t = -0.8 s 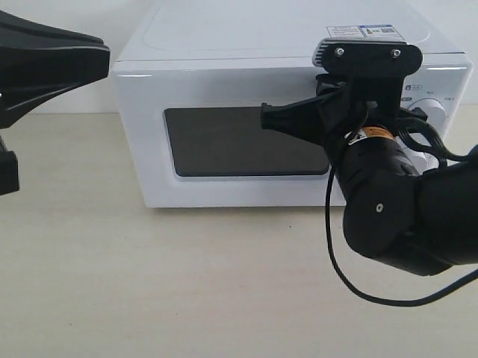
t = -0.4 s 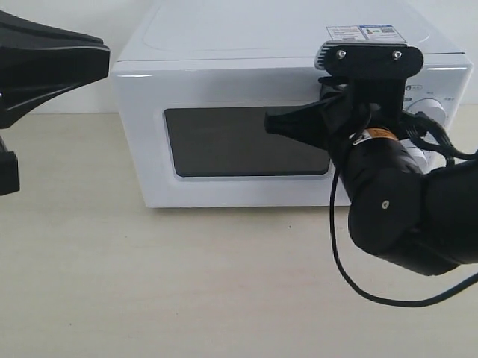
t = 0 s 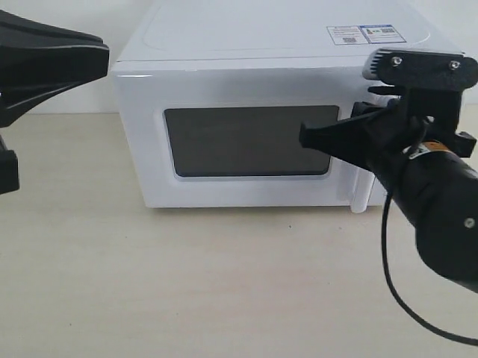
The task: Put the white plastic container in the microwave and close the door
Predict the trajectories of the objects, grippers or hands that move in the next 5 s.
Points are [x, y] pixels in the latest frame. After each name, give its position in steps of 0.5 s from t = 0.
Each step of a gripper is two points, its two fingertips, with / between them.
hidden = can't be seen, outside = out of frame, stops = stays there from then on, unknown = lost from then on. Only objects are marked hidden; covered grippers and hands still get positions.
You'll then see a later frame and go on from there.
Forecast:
robot's left gripper: [83, 48]/[86, 50] [82, 55]/[85, 57] [81, 52]/[84, 55] outside outside outside outside outside outside outside outside
robot's right gripper: [357, 109]/[357, 109] [395, 107]/[396, 107] stops

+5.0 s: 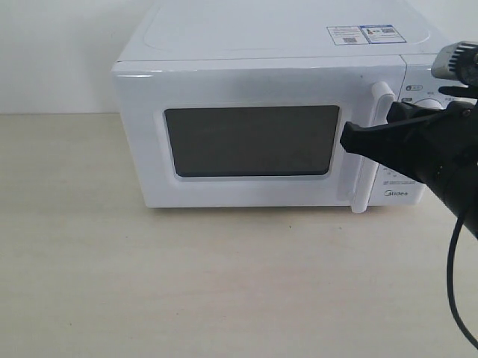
robot's right gripper: [395, 108]/[395, 108] [395, 108]/[395, 108] [403, 96]/[404, 96] outside outside outside outside outside stops

